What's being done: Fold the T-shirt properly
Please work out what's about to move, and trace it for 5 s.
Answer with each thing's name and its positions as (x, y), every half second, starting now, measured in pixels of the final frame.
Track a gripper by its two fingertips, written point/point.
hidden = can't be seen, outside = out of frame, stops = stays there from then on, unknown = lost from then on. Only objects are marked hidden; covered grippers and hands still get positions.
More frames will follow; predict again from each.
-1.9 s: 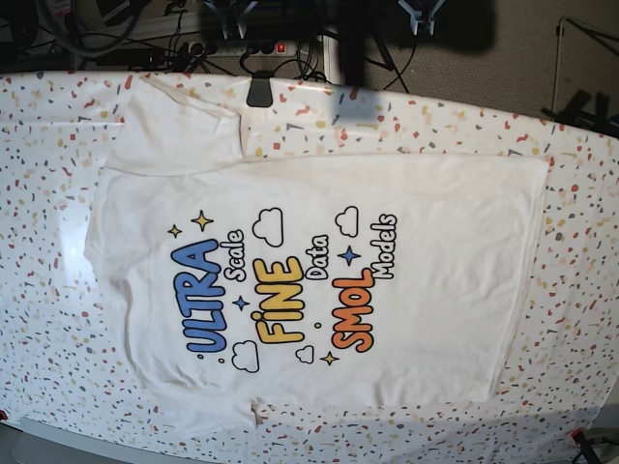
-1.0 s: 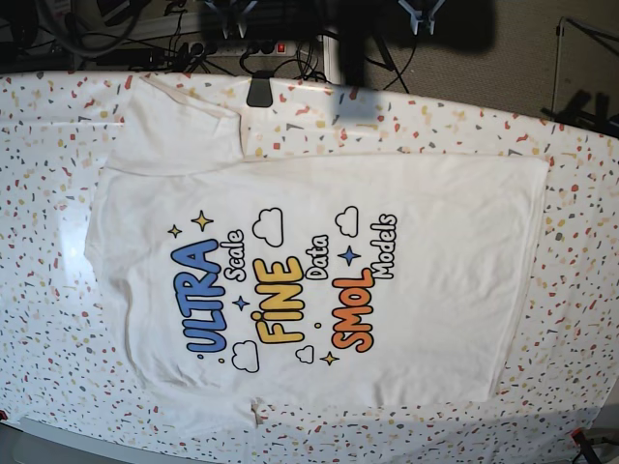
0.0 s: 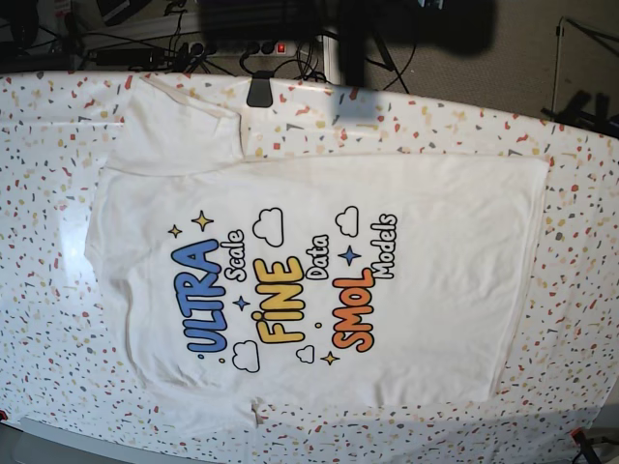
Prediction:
robot's left gripper: outside (460, 10)/(452, 8) (515, 87)/(508, 81) (528, 170)/(517, 151) (537, 189)/(527, 170) (524, 175)/(517, 156) (527, 183)/(521, 164) (526, 187)/(520, 169) (522, 169)/(521, 168) stops
robot's right gripper: outside outside (137, 36)/(126, 44) (124, 88)/(113, 98) (120, 111)/(109, 120) (119, 110)/(108, 119) (119, 110)/(108, 119) (115, 105)/(105, 114) (105, 103)/(95, 112) (123, 91)/(110, 118) (118, 104)/(110, 129)

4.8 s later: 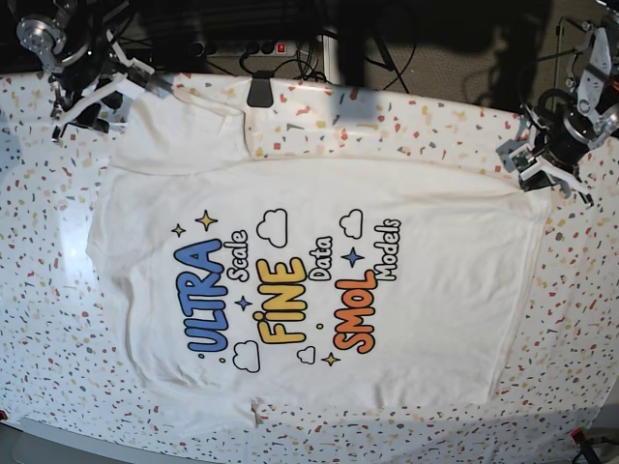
white printed T-shirt: (300, 272) (300, 272) (300, 273) (301, 275) (300, 275) (298, 267) (305, 243) (302, 247) (299, 250) stops
robot's left gripper: (519, 167)/(519, 166) (519, 167)/(519, 166) (519, 167)/(518, 167) (517, 168)/(517, 167) (519, 167)/(519, 166) (521, 167)/(521, 166) (539, 141)/(538, 141) (557, 141)/(556, 140) (560, 195)/(559, 194) (532, 218)/(531, 217) (551, 244)/(534, 232)
robot's right gripper: (121, 102)/(111, 128) (139, 103)/(134, 127) (157, 94)/(155, 119) (167, 107)/(166, 132) (179, 120)/(179, 126) (147, 131)/(147, 132) (145, 91)/(144, 93) (135, 71)/(134, 73) (136, 165)/(135, 167) (147, 194)/(146, 195) (157, 187)/(137, 202)

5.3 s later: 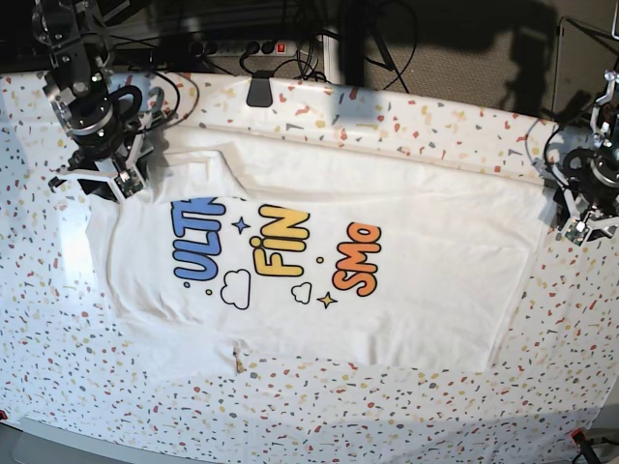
white printed T-shirt: (299, 251) (299, 251) (299, 251) (299, 251) (299, 251) (298, 237) (296, 219) (295, 205) stops
robot's left gripper: (578, 238)/(561, 226) (535, 194)/(524, 175) (538, 182)/(534, 172) (518, 173)/(518, 172) (512, 173)/(511, 172) (516, 172)/(516, 171) (540, 125)/(539, 125) (555, 153)/(540, 133) (586, 230)/(565, 214) (562, 295)/(542, 292) (512, 314)/(493, 314)
robot's right gripper: (150, 189)/(130, 203) (164, 137)/(144, 155) (162, 121)/(143, 139) (169, 115)/(151, 133) (149, 124)/(133, 142) (126, 131)/(125, 133) (122, 99)/(120, 101) (132, 96)/(110, 111) (122, 143)/(97, 154) (142, 196)/(118, 205) (142, 207)/(118, 216)

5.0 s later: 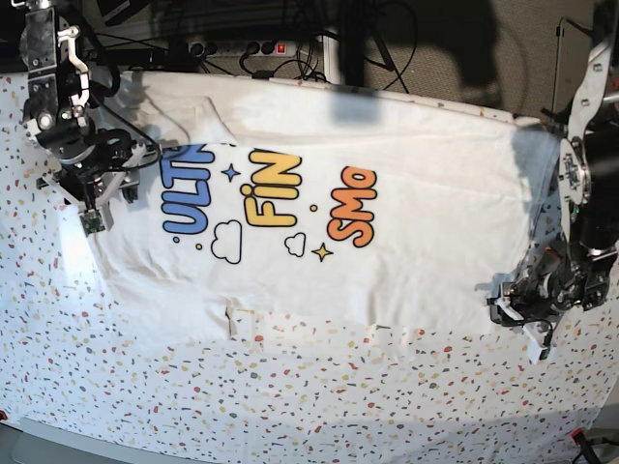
robot's left gripper: (512, 314)/(493, 314) (508, 314)/(489, 313) (500, 306)/(484, 305) (486, 304)/(484, 304) (483, 305)/(481, 304) (478, 305)/(477, 305) (478, 305)/(477, 305) (478, 305)/(476, 305) (477, 308)/(476, 308) (477, 310)/(475, 310) (484, 329)/(483, 329)
robot's right gripper: (142, 207)/(118, 216) (141, 204)/(117, 212) (140, 201)/(117, 209) (136, 239)/(112, 247) (121, 283)/(98, 287) (127, 320)/(99, 317) (139, 304)/(111, 303) (129, 286)/(111, 285) (120, 294)/(118, 294) (130, 308)/(128, 309) (117, 293)/(115, 293)

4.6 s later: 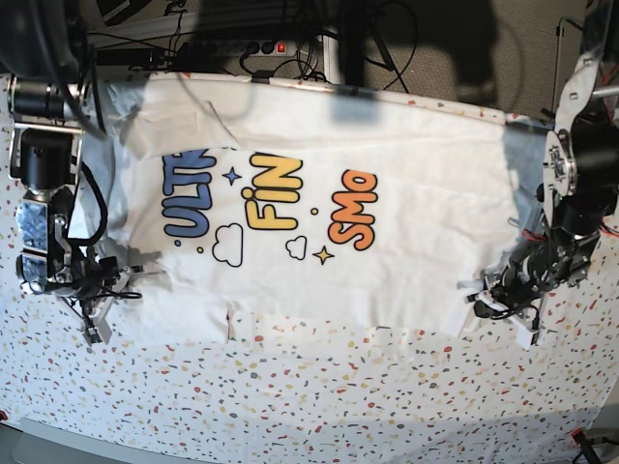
white printed T-shirt: (299, 209) (302, 208) (316, 201) (329, 179) (321, 157) (321, 154) (327, 153) (355, 157) (383, 162) (368, 161) (354, 160)
robot's left gripper: (478, 308)/(477, 309) (489, 342)/(487, 342) (528, 313)/(526, 313) (554, 266)/(552, 266) (558, 208)/(556, 208) (572, 207)/(549, 201) (566, 199)/(546, 196) (544, 199)/(542, 199) (613, 212)/(611, 212) (513, 205)/(511, 205) (437, 184)/(433, 182)
robot's right gripper: (131, 301)/(129, 301) (116, 288)/(114, 289) (114, 282)/(112, 282) (116, 215)/(113, 216) (121, 168)/(118, 169) (134, 146)/(106, 158) (138, 151)/(111, 161) (138, 158)/(111, 168) (143, 161)/(116, 170) (168, 173)/(141, 184) (167, 182)/(141, 193)

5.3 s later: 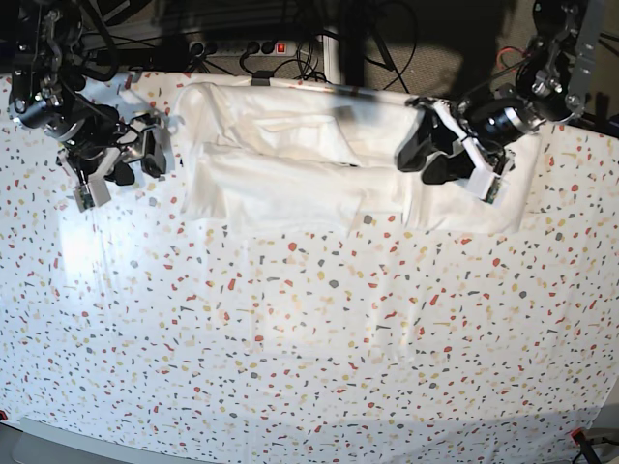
white printed T-shirt: (352, 160) (352, 160) (352, 160) (356, 163) (358, 167) (360, 172) (362, 176) (364, 173) (364, 172) (356, 178) (348, 184)
robot's left gripper: (424, 176)/(403, 163) (475, 220)/(452, 209) (482, 225)/(459, 214) (482, 225)/(459, 214) (493, 222)/(470, 210) (472, 181)/(451, 171) (420, 171)/(400, 159) (424, 175)/(405, 163) (532, 224)/(510, 216) (441, 168)/(440, 168) (388, 127)/(388, 127)
robot's right gripper: (167, 182)/(141, 193) (174, 179)/(148, 188) (209, 154)/(188, 162) (240, 166)/(232, 168) (171, 201)/(168, 201) (278, 216)/(276, 218) (428, 207)/(425, 210) (467, 182)/(441, 210) (423, 253)/(400, 275) (321, 253)/(320, 254) (305, 235)/(304, 236)

